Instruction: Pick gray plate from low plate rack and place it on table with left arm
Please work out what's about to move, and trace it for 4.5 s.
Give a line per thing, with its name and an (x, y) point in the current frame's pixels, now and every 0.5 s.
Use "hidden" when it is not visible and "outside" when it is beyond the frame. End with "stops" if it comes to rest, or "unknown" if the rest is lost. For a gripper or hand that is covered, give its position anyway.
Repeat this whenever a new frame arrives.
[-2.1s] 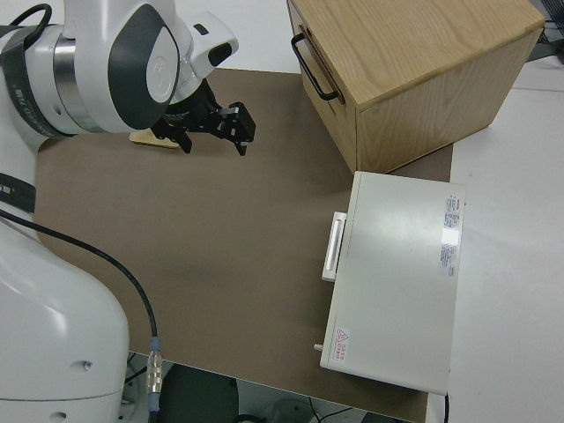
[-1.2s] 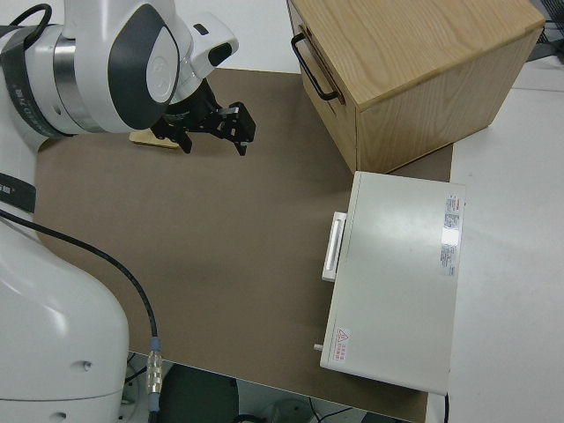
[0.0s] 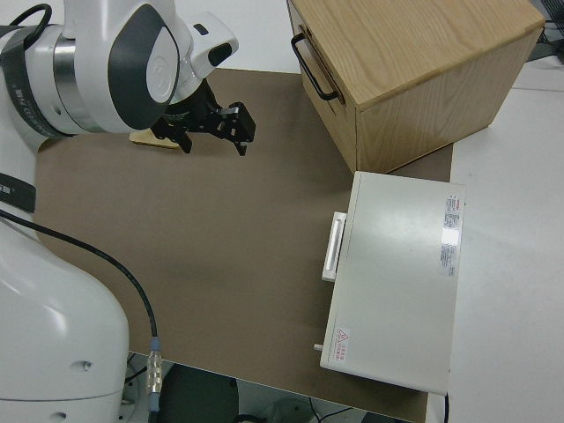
gray plate: hidden hidden hidden hidden hidden (17, 207) (27, 209) (38, 212) (43, 215) (47, 219)

